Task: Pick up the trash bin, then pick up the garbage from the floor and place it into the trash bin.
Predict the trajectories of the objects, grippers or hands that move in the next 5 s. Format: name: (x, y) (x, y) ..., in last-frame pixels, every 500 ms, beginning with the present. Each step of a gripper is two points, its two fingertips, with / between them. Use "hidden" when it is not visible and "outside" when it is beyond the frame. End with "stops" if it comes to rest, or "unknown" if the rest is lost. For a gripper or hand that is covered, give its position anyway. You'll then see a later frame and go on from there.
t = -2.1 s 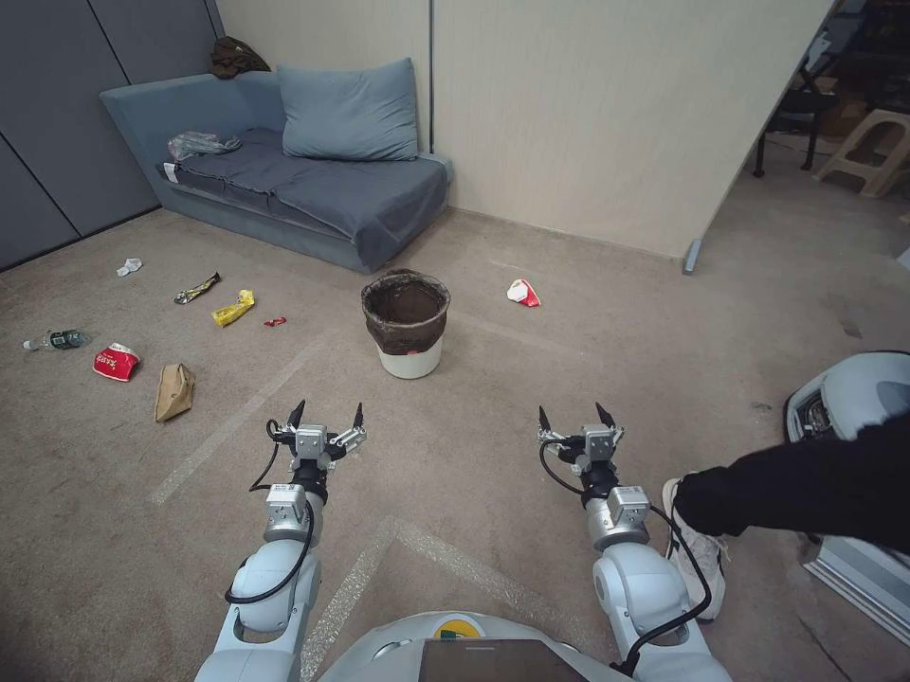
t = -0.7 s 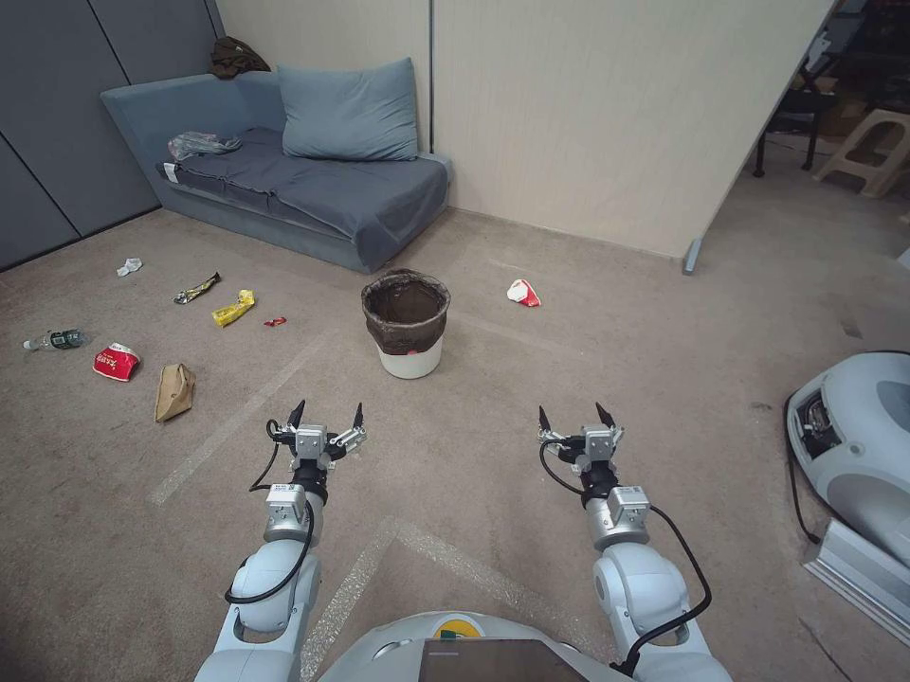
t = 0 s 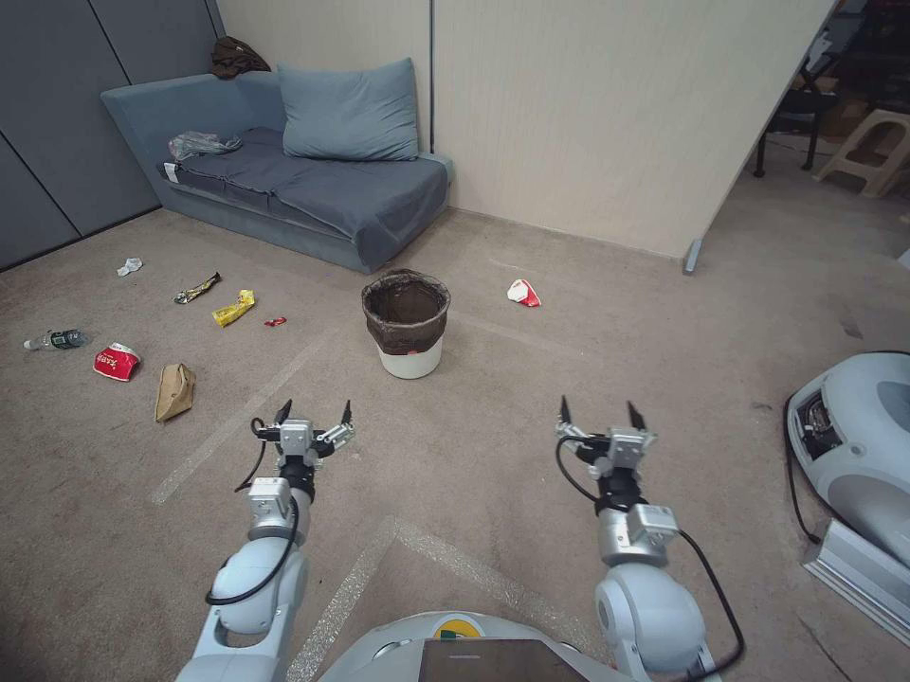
white trash bin with black liner: (407, 324) (407, 324) (405, 326) (404, 339) (401, 356) (400, 390) (395, 437) (392, 455) (390, 468) stops
crushed red and white paper cup: (523, 293) (523, 293) (525, 295) (527, 304) (529, 315) (538, 338) (546, 368) (548, 378) (549, 386) stops
small red candy wrapper: (274, 323) (274, 323) (273, 325) (269, 335) (261, 349) (249, 376) hidden hidden (218, 436) stops
robot's left gripper: (286, 399)/(344, 397) (259, 403)/(322, 397) (252, 405)/(317, 400) (253, 406)/(318, 401) (254, 407)/(318, 403) (253, 408)/(318, 404) (252, 408)/(317, 404) (255, 385)/(318, 388) (284, 429)/(340, 431) (290, 450)/(343, 450) (295, 457)/(346, 456)
robot's right gripper: (648, 402)/(582, 391) (651, 401)/(585, 389) (649, 402)/(583, 391) (646, 402)/(581, 391) (645, 403)/(580, 392) (644, 404)/(579, 394) (642, 405)/(577, 395) (638, 406)/(574, 397) (625, 410)/(563, 401) stops

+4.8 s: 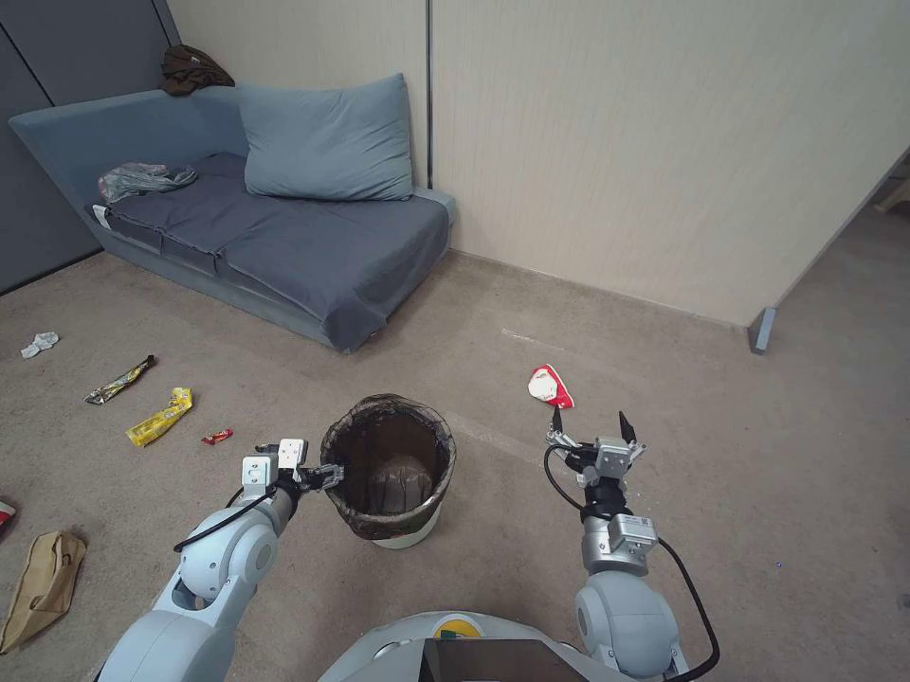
white trash bin with black liner: (390, 470) (394, 467) (394, 469) (396, 456) (399, 433) (392, 415) (386, 415) (384, 415) (385, 415) (388, 411) (390, 408)
crushed red and white paper cup: (549, 386) (556, 389) (552, 388) (550, 387) (549, 386) (549, 386) (549, 386) (557, 408) (568, 462) (572, 476) (572, 476)
robot's left gripper: (290, 450)/(343, 450) (296, 457)/(346, 456) (337, 461)/(358, 460) (343, 443)/(343, 443) (346, 391)/(346, 391) (330, 375)/(331, 375) (324, 378)/(325, 378) (324, 377)/(324, 377) (324, 375)/(324, 375) (326, 372)/(327, 372) (327, 368)/(327, 368)
robot's right gripper: (621, 412)/(560, 403) (619, 412)/(558, 404) (617, 413)/(557, 404) (617, 413)/(557, 405) (619, 412)/(559, 403) (621, 410)/(560, 401) (622, 407)/(561, 399) (621, 404)/(560, 396) (618, 404)/(557, 397) (618, 418)/(561, 409) (604, 446)/(553, 437)

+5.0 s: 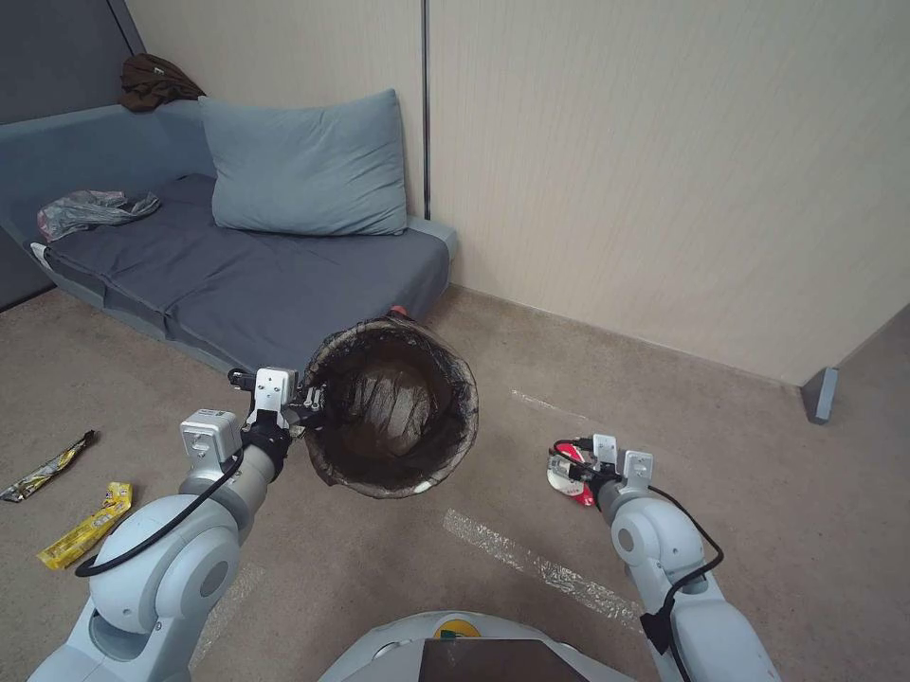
crushed red and white paper cup: (572, 476) (572, 476) (572, 476) (572, 476) (572, 477) (574, 474) (583, 434) (546, 340) (436, 318) (406, 358) (388, 400)
robot's right gripper: (604, 446)/(553, 437) (596, 464)/(550, 456) (581, 455)/(540, 451) (582, 473)/(542, 467) (570, 478)/(553, 476) (563, 477)/(563, 477) (590, 440)/(590, 440) (587, 383)/(587, 383) (445, 322)/(445, 322) (382, 391)/(382, 391) (399, 363)/(382, 375)

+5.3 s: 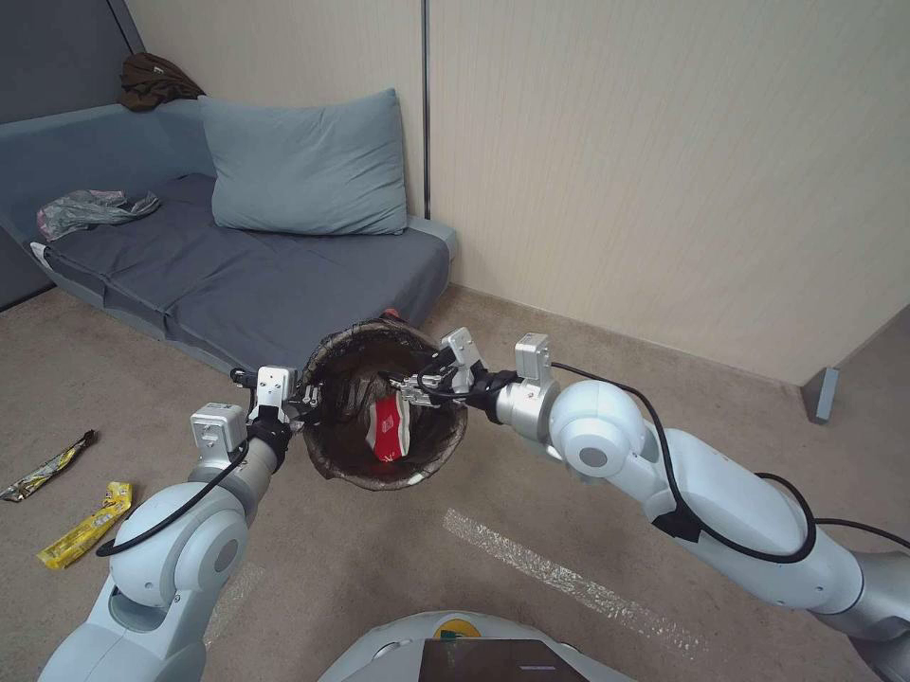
robot's right gripper: (418, 344)/(385, 365) (575, 243)/(517, 260) (691, 354)/(622, 352) (691, 348)/(622, 344) (677, 353)/(611, 349) (675, 356)/(609, 352) (673, 359)/(607, 355) (670, 360)/(605, 356) (666, 361)/(602, 358) stops

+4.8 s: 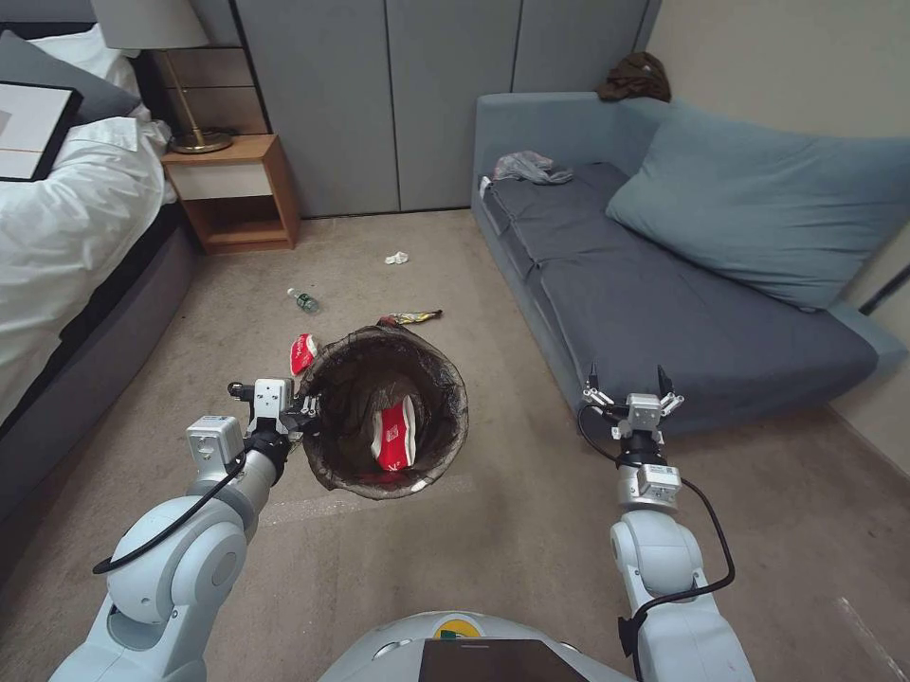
small red candy wrapper: hidden hidden hidden (527, 426) (530, 448) (534, 472) (540, 502) (545, 531) (547, 543) stops
robot's right gripper: (661, 365)/(597, 361) (660, 365)/(596, 361) (659, 366)/(595, 362) (660, 365)/(596, 361) (660, 365)/(596, 360) (655, 364)/(591, 361) (649, 371)/(587, 368) (607, 447)/(556, 444) (567, 482)/(523, 479) (576, 524)/(531, 523) (574, 544)/(529, 544)

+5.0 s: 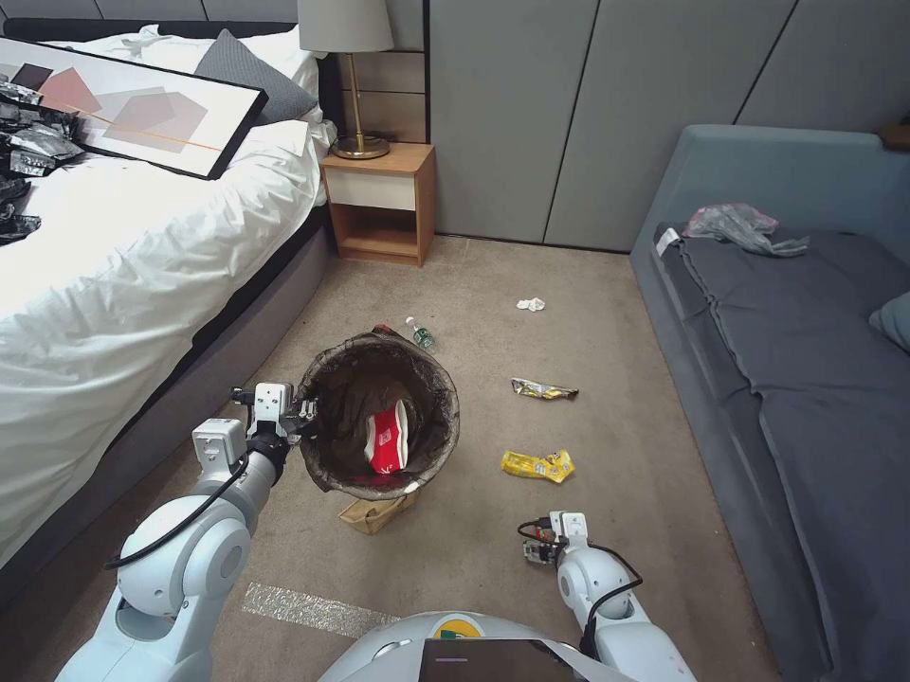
small red candy wrapper: (547, 543) (546, 541) (545, 542) (546, 543) (543, 540) (544, 535) (550, 505) (547, 447) (504, 378) (451, 352) (394, 386)
robot's right gripper: (574, 544)/(529, 544) (571, 551)/(526, 551) (570, 561)/(524, 562) (559, 560)/(533, 561) (543, 550)/(543, 550) (541, 550)/(541, 550) (555, 514)/(555, 514) (547, 443)/(547, 443) (529, 394)/(529, 394) (481, 348)/(481, 348) (414, 388)/(414, 388)

